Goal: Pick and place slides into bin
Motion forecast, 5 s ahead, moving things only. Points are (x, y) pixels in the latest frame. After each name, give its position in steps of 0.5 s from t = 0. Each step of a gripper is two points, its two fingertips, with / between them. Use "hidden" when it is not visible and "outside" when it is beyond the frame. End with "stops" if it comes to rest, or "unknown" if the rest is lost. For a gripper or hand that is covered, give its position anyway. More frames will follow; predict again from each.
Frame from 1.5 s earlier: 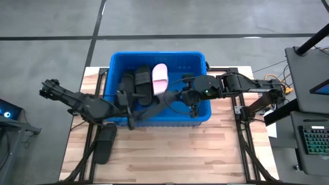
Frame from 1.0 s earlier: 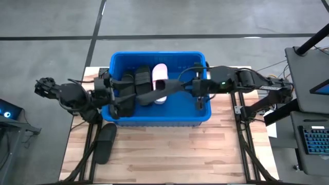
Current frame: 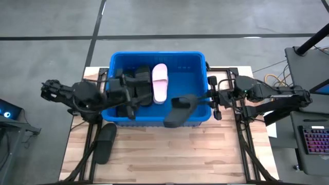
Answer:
black slide sandal: (181, 110) (187, 117) (192, 123) (190, 123) (189, 123) (188, 121) (187, 115) (187, 99) (187, 90) (186, 90) (185, 89)
left gripper: (148, 81)/(150, 95) (164, 88)/(165, 102) (179, 95)/(180, 109) (186, 103)/(185, 116) (188, 108)/(187, 117) (188, 108)/(187, 111) (187, 101)/(187, 105) (186, 88)/(186, 91) (185, 82)/(185, 85) (184, 83)/(184, 86) (183, 85)/(183, 87)
right gripper: (194, 100)/(194, 103) (199, 104)/(200, 107) (205, 107)/(206, 110) (202, 107)/(203, 110) (202, 107)/(203, 110) (202, 107)/(203, 110) (202, 102)/(204, 108) (208, 91)/(209, 98) (213, 87)/(212, 93) stops

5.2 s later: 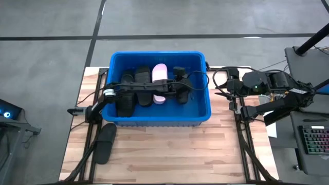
black slide sandal: (184, 88) (182, 88) (180, 88) stops
left gripper: (182, 85)/(182, 88) (180, 85)/(180, 88) (178, 85)/(178, 88) (176, 85)/(176, 88) (177, 84)/(177, 89) (178, 83)/(177, 90) (180, 81)/(179, 91) (177, 76)/(178, 87) (167, 84)/(167, 97) (158, 103)/(155, 116) (142, 120)/(137, 131)

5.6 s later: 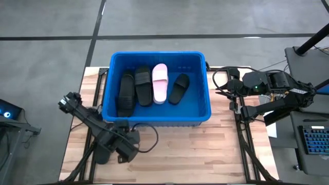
left gripper: (120, 139)/(112, 149) (111, 146)/(102, 154) (110, 146)/(101, 154) (108, 146)/(98, 154) (107, 145)/(98, 153) (107, 144)/(98, 152) (105, 145)/(97, 154) (104, 145)/(99, 156) (104, 143)/(102, 155) (106, 143)/(104, 155) (106, 141)/(104, 152)

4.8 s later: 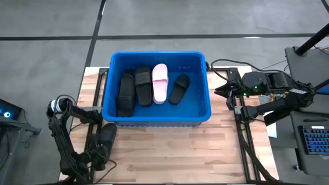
black slide sandal: (105, 143) (105, 143) (106, 143) (105, 145) (103, 154) (115, 163) (129, 160) (150, 144) (173, 106) (178, 94) (179, 89)
left gripper: (107, 142)/(105, 154) (106, 138)/(104, 149) (106, 136)/(104, 144) (104, 140)/(104, 143) (103, 147)/(102, 150) (115, 155)/(114, 158) (129, 151)/(128, 154) (150, 134)/(149, 138) (170, 99)/(170, 102) (175, 87)/(175, 91) (176, 83)/(176, 86)
right gripper: (214, 89)/(214, 92) (214, 89)/(214, 92) (214, 89)/(214, 92) (214, 88)/(214, 91) (214, 88)/(214, 91) (212, 90)/(212, 92) (213, 87)/(213, 90) (222, 76)/(221, 79) (235, 69)/(234, 72) (239, 68)/(238, 71) (240, 68)/(239, 71)

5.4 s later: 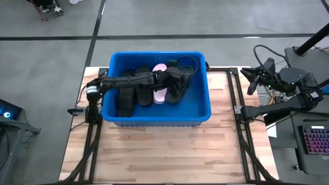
left gripper: (177, 80)/(177, 83) (177, 82)/(177, 84) (178, 84)/(178, 86) (178, 84)/(178, 86) (179, 83)/(179, 86) (179, 82)/(179, 86) (180, 79)/(180, 88) (180, 78)/(180, 88) (184, 76)/(185, 86) (191, 80)/(191, 87) (193, 86)/(193, 88)

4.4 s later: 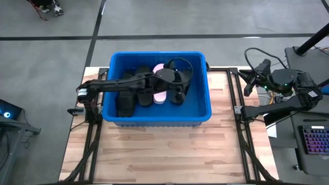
left gripper: (190, 79)/(190, 86) (196, 86)/(196, 88) (180, 85)/(180, 86) (143, 95)/(143, 97) (123, 100)/(123, 101) stops
right gripper: (239, 70)/(238, 72) (238, 71)/(236, 73) (237, 71)/(236, 73) (233, 67)/(232, 70) (216, 74)/(215, 77) (210, 73)/(209, 75) (207, 75)/(207, 77) (206, 80)/(206, 82) (205, 85)/(205, 87) (209, 87)/(208, 90) (213, 89)/(212, 92)

